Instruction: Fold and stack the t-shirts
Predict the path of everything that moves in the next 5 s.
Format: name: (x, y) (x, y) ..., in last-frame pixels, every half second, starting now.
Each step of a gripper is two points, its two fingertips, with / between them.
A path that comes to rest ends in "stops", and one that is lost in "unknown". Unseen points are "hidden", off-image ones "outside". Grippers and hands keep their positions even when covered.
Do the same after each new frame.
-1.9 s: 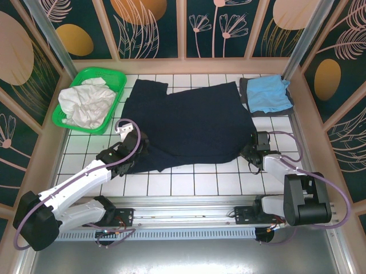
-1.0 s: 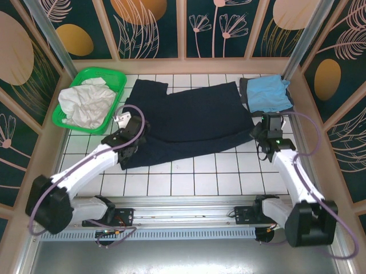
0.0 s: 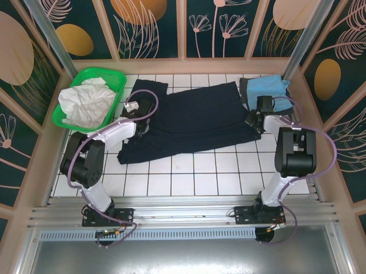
left gripper: (149, 125)/(145, 130) (142, 134)/(141, 136) (137, 163)/(136, 164) (142, 160)/(140, 162) (142, 143)/(140, 145) (142, 137)/(140, 139) (133, 143)/(131, 144) (127, 154)/(125, 156) (134, 145)/(132, 147) (142, 135)/(140, 138) (145, 137)/(145, 141)
right gripper: (245, 120)/(246, 123) (249, 127)/(250, 129) (257, 141)/(258, 143) (250, 144)/(251, 146) (247, 132)/(249, 134) (247, 126)/(248, 128) (250, 126)/(251, 128) (251, 133)/(252, 135) (249, 129)/(250, 131) (247, 125)/(248, 127) (241, 129)/(242, 132)

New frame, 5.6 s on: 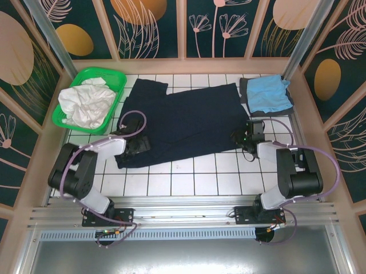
left gripper: (148, 142)/(150, 148) (147, 138)/(149, 144) (147, 135)/(149, 141) (148, 138)/(150, 144) (147, 139)/(149, 145) (150, 141)/(151, 147) (156, 125)/(157, 132) (164, 113)/(164, 120) (147, 124)/(148, 130) (144, 124)/(144, 130) (141, 118)/(142, 123)
right gripper: (232, 135)/(234, 141) (227, 132)/(229, 138) (223, 131)/(224, 137) (219, 140)/(220, 145) (219, 150)/(220, 155) (225, 151)/(226, 156) (224, 150)/(225, 156) (206, 147)/(207, 154) (157, 140)/(161, 148) (146, 140)/(151, 147) (154, 135)/(159, 142)

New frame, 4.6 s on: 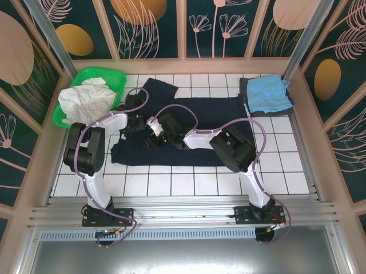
left gripper: (144, 124)/(144, 129) (140, 117)/(141, 122) (137, 126)/(138, 132) (134, 145)/(136, 150) (132, 143)/(134, 147) (152, 129)/(154, 133) (155, 122)/(156, 126) (152, 117)/(152, 120) (145, 119)/(148, 126) (139, 145)/(142, 152) (136, 148)/(138, 154)
right gripper: (146, 140)/(151, 147) (157, 133)/(161, 140) (169, 126)/(172, 134) (184, 132)/(185, 140) (202, 149)/(203, 156) (206, 150)/(206, 158) (211, 153)/(210, 161) (214, 155)/(214, 163) (188, 129)/(188, 138) (166, 123)/(166, 132) (169, 125)/(169, 134)

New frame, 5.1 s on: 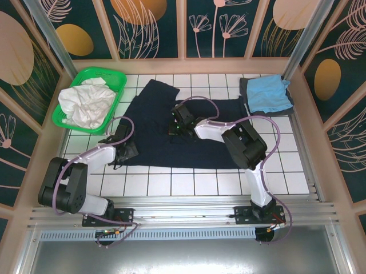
dark navy t-shirt: (184, 130) (183, 130) (182, 131) (181, 133) (180, 134) (180, 134) (180, 134) (180, 138) (181, 142) (181, 145) (181, 147)
left gripper: (136, 148)/(138, 154) (132, 148)/(134, 154) (134, 136)/(137, 143) (135, 124)/(139, 133) (140, 98)/(144, 108) (148, 92)/(150, 99) (153, 89)/(154, 93) (146, 103)/(147, 106) (139, 117)/(140, 120) (133, 132)/(133, 134) (132, 145)/(132, 147)
right gripper: (170, 126)/(170, 134) (168, 121)/(169, 130) (187, 117)/(187, 126) (206, 112)/(205, 122) (222, 104)/(220, 114) (226, 103)/(226, 110) (229, 104)/(230, 107) (232, 109)/(233, 112) (235, 115)/(236, 117) (238, 122)/(239, 123) (241, 130)/(242, 132)

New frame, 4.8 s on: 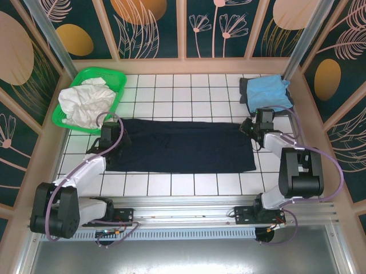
left gripper: (130, 142)/(131, 144) (133, 150)/(134, 152) (133, 155)/(133, 157) (133, 155)/(133, 157) (132, 149)/(132, 154) (131, 144)/(132, 148) (130, 150)/(130, 153) (129, 156)/(130, 159) (129, 160)/(130, 163) (135, 143)/(137, 150) (145, 135)/(146, 143)
right gripper: (240, 128)/(241, 130) (242, 132)/(243, 134) (241, 132)/(242, 134) (242, 136)/(243, 138) (244, 138)/(246, 141) (244, 135)/(246, 138) (246, 136)/(247, 138) (246, 138)/(248, 140) (237, 132)/(238, 138) (236, 140)/(237, 145) (240, 144)/(241, 148)

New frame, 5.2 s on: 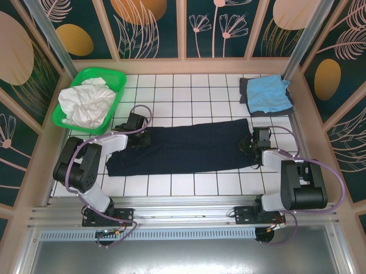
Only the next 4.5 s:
left gripper: (149, 138)/(150, 144) (153, 143)/(153, 148) (153, 144)/(153, 148) (140, 138)/(141, 142) (138, 130)/(138, 134) (135, 122)/(136, 126) (135, 120)/(136, 124) (136, 118)/(136, 122) (138, 125)/(139, 130) (142, 138)/(143, 144)
right gripper: (240, 144)/(241, 148) (240, 144)/(241, 148) (232, 140)/(233, 147) (170, 132)/(172, 142) (153, 139)/(156, 148) (139, 146)/(144, 153) (145, 152)/(149, 160) (156, 154)/(160, 163) (169, 146)/(172, 155) (182, 132)/(183, 140)

